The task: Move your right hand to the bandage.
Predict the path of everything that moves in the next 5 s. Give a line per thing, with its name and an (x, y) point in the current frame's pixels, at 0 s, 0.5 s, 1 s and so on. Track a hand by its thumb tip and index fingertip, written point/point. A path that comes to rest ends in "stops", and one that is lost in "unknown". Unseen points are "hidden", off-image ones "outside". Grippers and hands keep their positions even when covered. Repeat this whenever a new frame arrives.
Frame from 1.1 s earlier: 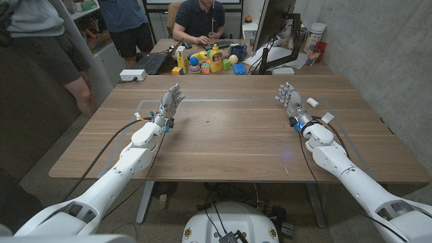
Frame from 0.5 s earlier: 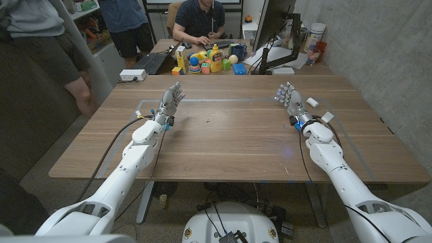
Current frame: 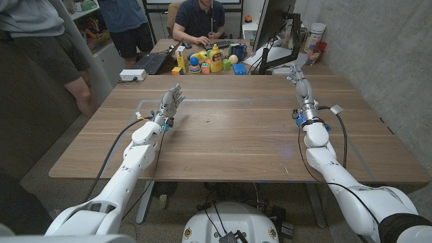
right robot hand: (288, 78)/(293, 65) (283, 71)/(286, 53) (278, 65)/(280, 41) (278, 63)/(283, 38) (281, 63)/(292, 41) (289, 71)/(296, 49) (295, 79)/(301, 58) (299, 85)/(308, 70) (303, 90)/(313, 78) (304, 94)/(312, 82) (302, 96)/(309, 84)
gloved human hand: outside outside outside outside (32, 7)/(52, 4) (46, 20)/(65, 20) (56, 33)/(75, 34) (61, 44)/(80, 45) (65, 48)/(82, 50) (66, 49)/(82, 54) (66, 52)/(82, 57)

